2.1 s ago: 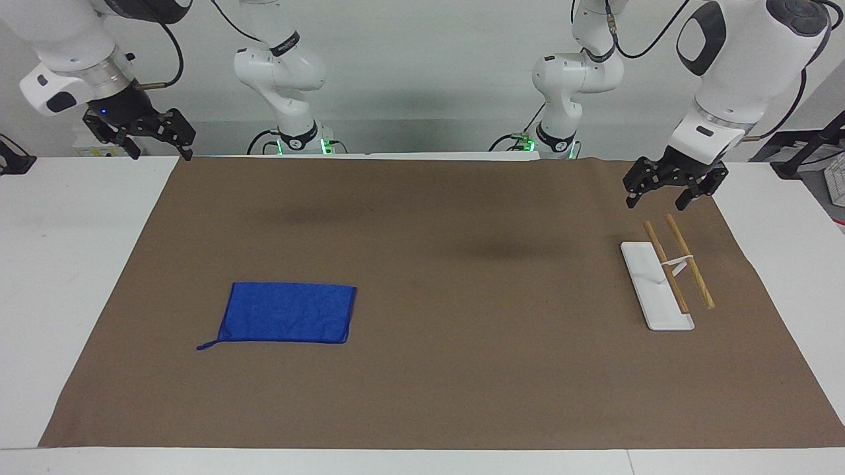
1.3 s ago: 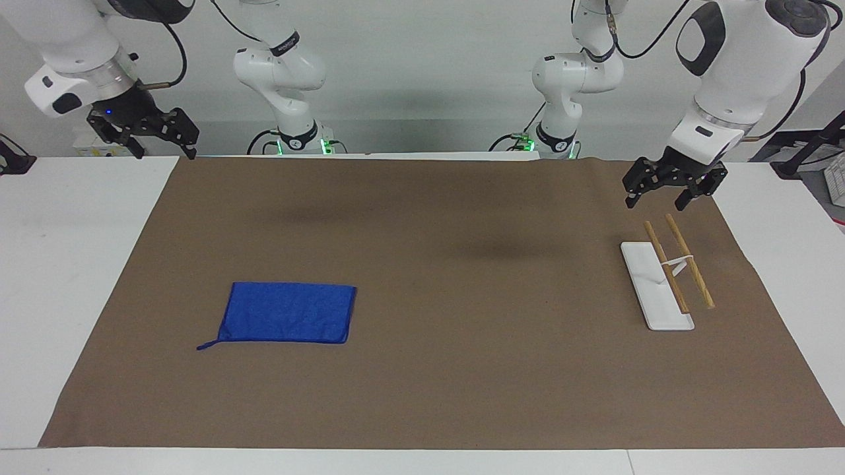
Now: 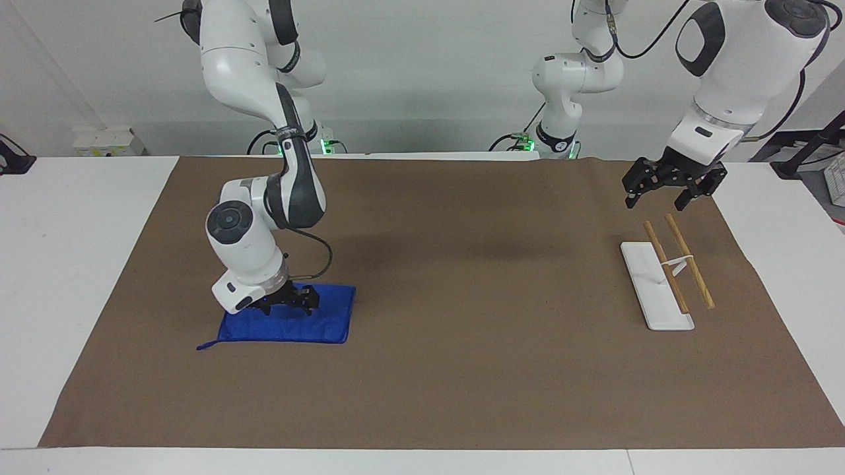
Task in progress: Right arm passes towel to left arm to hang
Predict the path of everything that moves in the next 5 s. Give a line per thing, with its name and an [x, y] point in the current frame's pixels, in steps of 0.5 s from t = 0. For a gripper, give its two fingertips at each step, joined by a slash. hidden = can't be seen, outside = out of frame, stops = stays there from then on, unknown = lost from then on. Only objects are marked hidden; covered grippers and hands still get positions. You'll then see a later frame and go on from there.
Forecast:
blue towel: [287, 313] [287, 313] [287, 313] [287, 313] [290, 311] [295, 309] [329, 291] [381, 269] [446, 252] [484, 246] [489, 247]
robot's left gripper: [632, 205]/[678, 206] [632, 205]/[678, 206] [632, 205]/[678, 206] [632, 205]/[677, 207] [632, 205]/[677, 207] [632, 205]/[678, 207] [630, 209]/[675, 209] [618, 220]/[646, 204] [586, 238]/[583, 208] [541, 245]/[528, 213] [530, 254]/[515, 223]
robot's right gripper: [269, 312]/[308, 312] [266, 314]/[300, 314] [268, 316]/[300, 317] [272, 315]/[299, 316] [280, 314]/[292, 314] [288, 304]/[290, 304] [313, 281]/[315, 281] [368, 263]/[369, 264] [438, 246]/[439, 247] [477, 243]/[478, 244] [475, 243]/[476, 245]

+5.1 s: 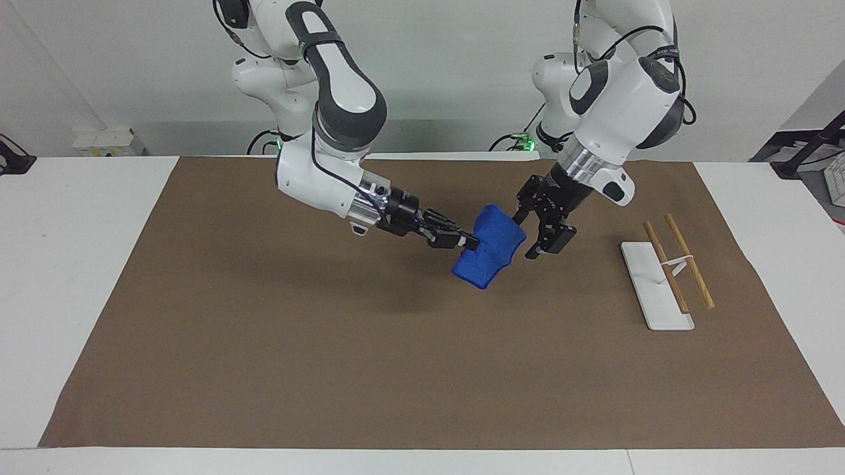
blue towel: [490, 247] [491, 247] [491, 247] [491, 247] [491, 247] [492, 246] [509, 263] [548, 265] [596, 260] [665, 246] [687, 247]
robot's left gripper: [531, 256]/[515, 226] [533, 264]/[517, 237] [525, 261]/[515, 245] [514, 254]/[510, 248] [512, 249]/[511, 248] [511, 246]/[510, 245] [512, 245]/[512, 244] [559, 258]/[558, 257] [617, 239]/[617, 238] [689, 222]/[688, 221] [729, 224]/[729, 223]
robot's right gripper: [475, 243]/[476, 245] [475, 243]/[476, 245] [475, 244]/[476, 245] [475, 244]/[476, 245] [475, 244]/[476, 245] [473, 241]/[476, 248] [422, 253]/[447, 262] [279, 266]/[320, 267] [174, 179]/[226, 183] [146, 152]/[196, 158] [148, 149]/[198, 155]

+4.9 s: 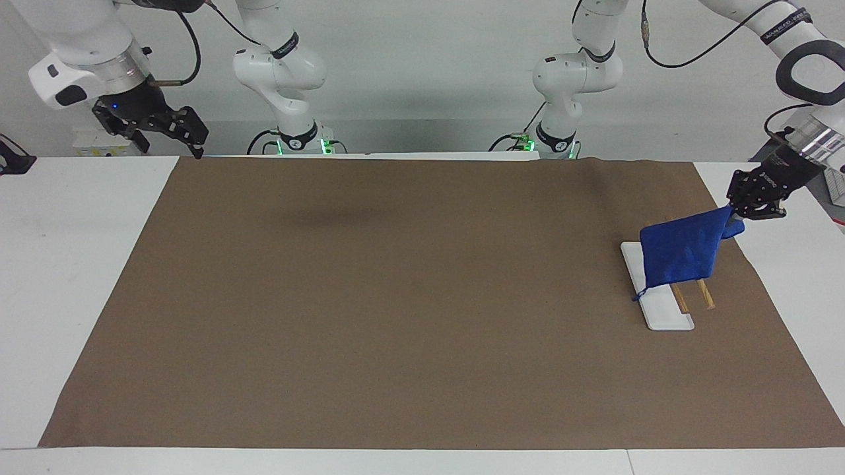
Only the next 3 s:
blue towel: [685, 247] [695, 248] [691, 252] [680, 257] [669, 267] stops
robot's left gripper: [724, 223]/[724, 222] [749, 229]/[748, 228] [725, 233]/[725, 232] [730, 238]/[729, 228] [729, 242]/[738, 222] [661, 215]/[693, 200] [635, 204]/[676, 198]

